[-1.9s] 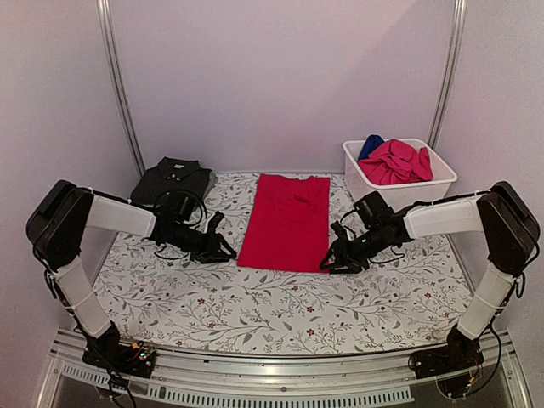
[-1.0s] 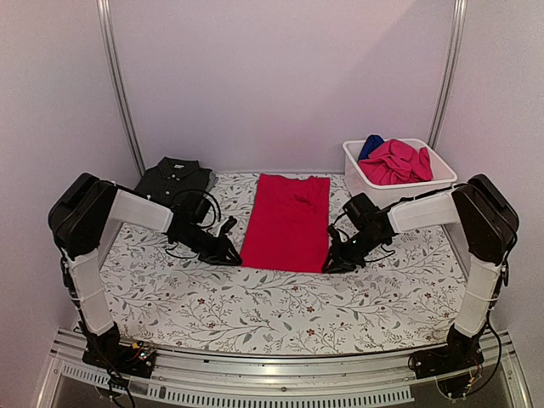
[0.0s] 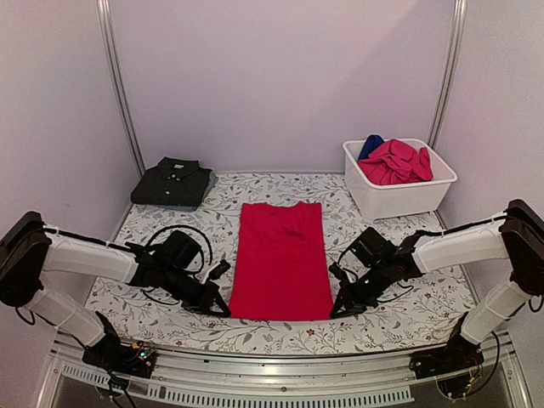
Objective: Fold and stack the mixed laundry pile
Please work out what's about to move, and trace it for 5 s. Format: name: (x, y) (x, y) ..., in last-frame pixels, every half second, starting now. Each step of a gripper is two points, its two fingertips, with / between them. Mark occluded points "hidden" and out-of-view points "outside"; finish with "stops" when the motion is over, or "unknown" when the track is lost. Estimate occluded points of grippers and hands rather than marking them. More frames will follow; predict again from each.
red t-shirt: (281, 261) (280, 263) (283, 250) (283, 235) (282, 233) (281, 230) (281, 231) (281, 231) (281, 230) (278, 240) (273, 257)
robot's left gripper: (229, 315)/(229, 315) (230, 296)/(230, 296) (236, 235)/(236, 235) (242, 212)/(242, 212) (237, 209)/(237, 209) (238, 208)/(238, 208) (235, 204)/(242, 200) (243, 198)/(253, 191) (261, 205)/(268, 197) (247, 220)/(254, 212) (232, 232)/(241, 225)
robot's right gripper: (332, 316)/(332, 316) (326, 298)/(326, 298) (328, 236)/(328, 236) (324, 207)/(324, 207) (317, 204)/(317, 204) (317, 203)/(317, 203) (314, 202)/(324, 205) (300, 187)/(309, 191) (290, 207)/(297, 211) (284, 218)/(294, 220) (284, 238)/(297, 240)

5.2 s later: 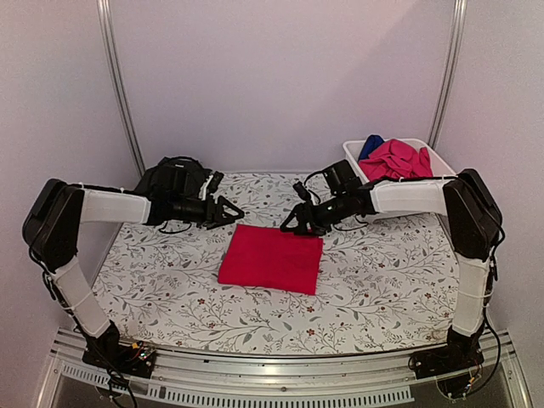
red t-shirt: (273, 259) (272, 259) (278, 261) (279, 260) (279, 259) (286, 264) (285, 265) (284, 267) (290, 271) (339, 262) (416, 232)
robot's left gripper: (235, 221)/(244, 216) (249, 271)/(257, 265) (257, 229)/(273, 238) (304, 282)/(309, 296) (316, 287)/(316, 288) (327, 278)/(327, 278) (324, 281)/(324, 281) (321, 287)/(321, 287) (302, 265)/(313, 286) (259, 233)/(282, 253) (252, 228)/(276, 245)
robot's right gripper: (280, 231)/(293, 235) (278, 282)/(287, 288) (297, 256)/(306, 263) (335, 259)/(346, 270) (335, 263)/(348, 278) (320, 265)/(335, 287) (309, 261)/(317, 277) (308, 257)/(312, 268) (313, 263)/(314, 264) (358, 250)/(359, 250) (441, 217)/(442, 217)

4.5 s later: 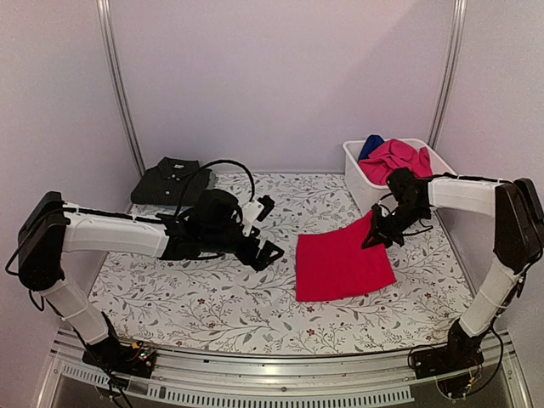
red t-shirt: (343, 262) (422, 230) (415, 232) (356, 249) (321, 254) (313, 258) (305, 262) (299, 262) (294, 261) (289, 261) (288, 261)
robot's left gripper: (259, 233)/(282, 253) (251, 228)/(275, 245) (242, 226)/(266, 242) (230, 233)/(255, 246) (214, 231)/(239, 237) (243, 218)/(267, 225) (260, 253)/(278, 254) (224, 240)/(242, 235) (253, 274)/(263, 271) (216, 254)/(231, 243) (190, 257)/(208, 238)
robot's right gripper: (364, 247)/(365, 247) (445, 213)/(446, 213) (409, 214)/(410, 214) (325, 249)/(326, 248) (262, 245)/(278, 245) (305, 197)/(316, 202) (319, 267)/(330, 269) (304, 272)/(316, 273) (315, 275)/(324, 278) (309, 254)/(317, 253) (237, 277)/(242, 269)

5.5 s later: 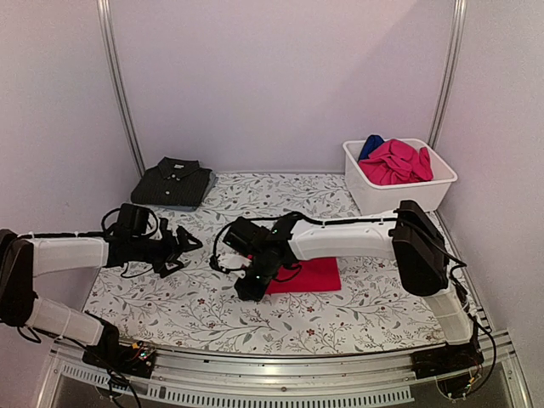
red t-shirt: (288, 261) (288, 261) (291, 260) (289, 261) (284, 262) (275, 254) (247, 216) (222, 187) (210, 181) (196, 175) (184, 173)
robot's left gripper: (183, 265)/(201, 244) (167, 256)/(182, 232) (188, 268)/(200, 243) (219, 265)/(231, 240) (244, 259)/(251, 243) (250, 242)/(251, 242) (224, 201)/(225, 201) (205, 169)/(206, 169) (197, 163)/(198, 163) (183, 150)/(184, 150) (165, 154)/(166, 154)
robot's right gripper: (243, 298)/(246, 292) (248, 293)/(248, 293) (245, 268)/(245, 268) (242, 266)/(242, 266) (230, 257)/(230, 257) (236, 266)/(247, 255) (278, 217)/(305, 205) (296, 208)/(322, 200) (294, 210)/(320, 203) (291, 214)/(316, 208) (286, 212)/(311, 206)

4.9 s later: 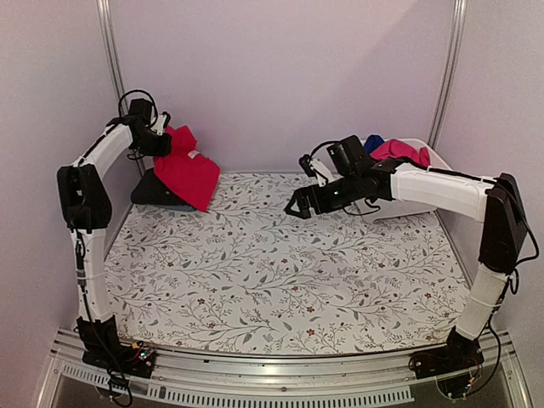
red t-shirt: (185, 171) (179, 176) (172, 179) stops
large pink garment: (396, 165) (396, 165) (396, 165) (396, 165) (396, 165) (396, 165) (396, 165) (396, 158) (397, 119) (355, 89) (314, 97)
robot's left gripper: (168, 151)/(168, 151) (154, 165)/(154, 165) (136, 169)/(150, 166) (123, 170)/(145, 162) (132, 162)/(156, 157) (144, 138)/(168, 128) (152, 160)/(176, 149) (152, 158)/(175, 146) (148, 142)/(167, 128) (143, 138)/(162, 124) (140, 140)/(160, 127)
robot's right gripper: (286, 212)/(311, 206) (282, 213)/(307, 207) (282, 216)/(307, 209) (285, 210)/(311, 204) (324, 157)/(351, 157) (411, 119)/(435, 131) (388, 165)/(408, 172) (396, 158)/(398, 158) (417, 83)/(419, 84) (377, 48)/(378, 48) outside

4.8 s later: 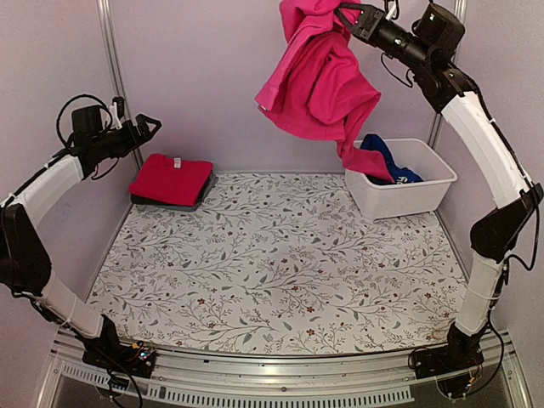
large pink garment: (322, 81) (298, 131) (288, 244) (287, 253) (287, 253) (288, 252) (290, 245) (291, 240) (285, 243) (280, 246) (280, 246)
robot's left gripper: (141, 138)/(160, 124) (139, 142)/(159, 129) (146, 155)/(166, 145) (151, 162)/(173, 154) (150, 160)/(172, 152) (149, 159)/(171, 151) (192, 223)/(209, 214) (219, 249)/(222, 248) (162, 234)/(176, 228) (229, 272)/(243, 288) (229, 307)/(245, 326)
robot's right gripper: (334, 6)/(335, 7) outside (284, 146)/(312, 147) (357, 159)/(387, 161) (370, 153)/(388, 173) (363, 155)/(365, 158) (344, 120)/(344, 120) (347, 107)/(347, 107) (379, 127)/(379, 127) (384, 153)/(385, 153) (387, 156)/(388, 156)

